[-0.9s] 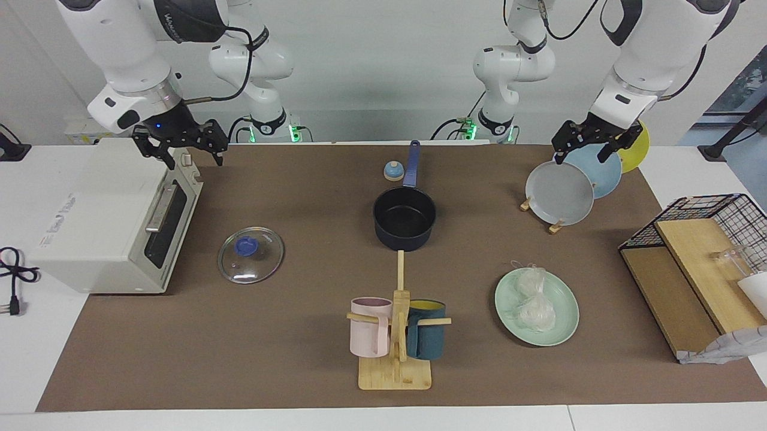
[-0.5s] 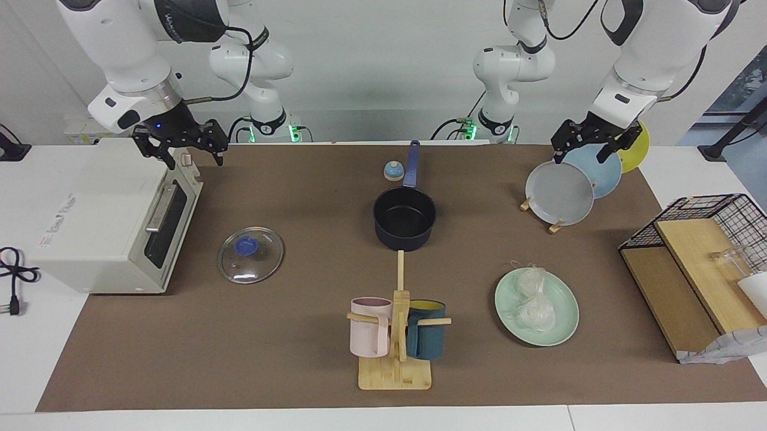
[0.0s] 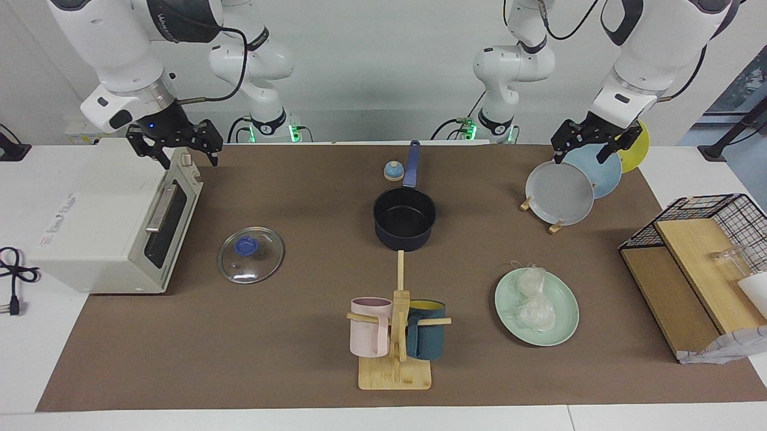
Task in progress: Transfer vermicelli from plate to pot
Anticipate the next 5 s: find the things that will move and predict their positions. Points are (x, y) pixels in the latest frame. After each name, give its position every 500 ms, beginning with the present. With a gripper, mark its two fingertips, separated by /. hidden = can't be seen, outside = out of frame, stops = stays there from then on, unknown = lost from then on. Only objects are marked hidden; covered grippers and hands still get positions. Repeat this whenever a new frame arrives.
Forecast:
white vermicelli bundle: (533, 300) (533, 300) (533, 300) (533, 300) (533, 300) (536, 298) (543, 290) (523, 244) (450, 193) (418, 207) (404, 220)
glass lid with blue knob: (251, 255) (251, 255) (251, 255) (251, 255) (251, 255) (251, 255) (251, 255) (247, 247) (237, 222) (241, 212) (243, 208)
robot's left gripper: (559, 161)/(599, 160) (556, 184)/(595, 183) (537, 250)/(574, 250) (517, 282)/(551, 287) (510, 287)/(544, 293) (518, 290)/(541, 295) (540, 291)/(548, 292) (529, 234)/(536, 234) (432, 174)/(439, 175) (396, 190)/(402, 190) (398, 213)/(403, 214)
robot's right gripper: (167, 166)/(210, 163) (189, 193)/(231, 189) (223, 246)/(260, 242) (232, 255)/(266, 252) (232, 254)/(265, 249) (232, 255)/(262, 249) (237, 255)/(260, 251) (235, 251)/(258, 247) (221, 216)/(248, 210) (223, 207)/(251, 201) (228, 207)/(255, 201)

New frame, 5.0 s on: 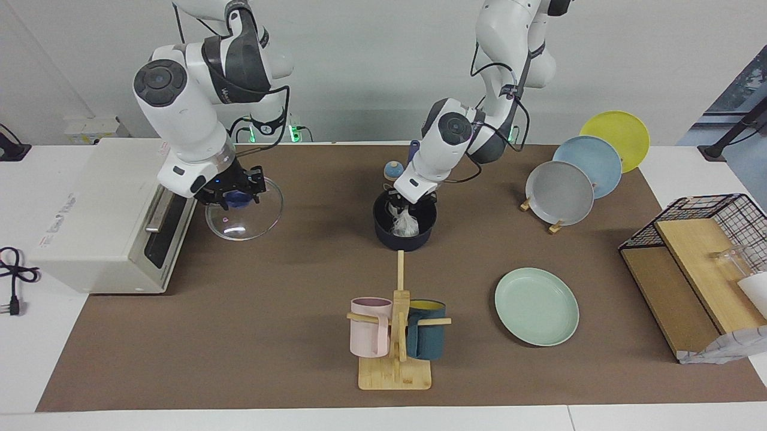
glass lid with blue knob: (243, 208) (284, 213) (375, 208) (401, 205) stops
robot's left gripper: (398, 214)/(404, 214) (428, 204)/(458, 206) (528, 191)/(563, 193) (530, 188)/(566, 189) (553, 157)/(593, 156) (554, 158)/(594, 157) (561, 163)/(601, 162) stops
robot's right gripper: (229, 207)/(256, 201) (287, 211)/(314, 208) (375, 199)/(400, 199) (395, 201)/(419, 202) (394, 208)/(417, 209) (394, 208)/(417, 209) (394, 208)/(416, 210) (393, 209)/(417, 211) (361, 216)/(398, 218) (255, 186)/(297, 189) (182, 164)/(226, 167)

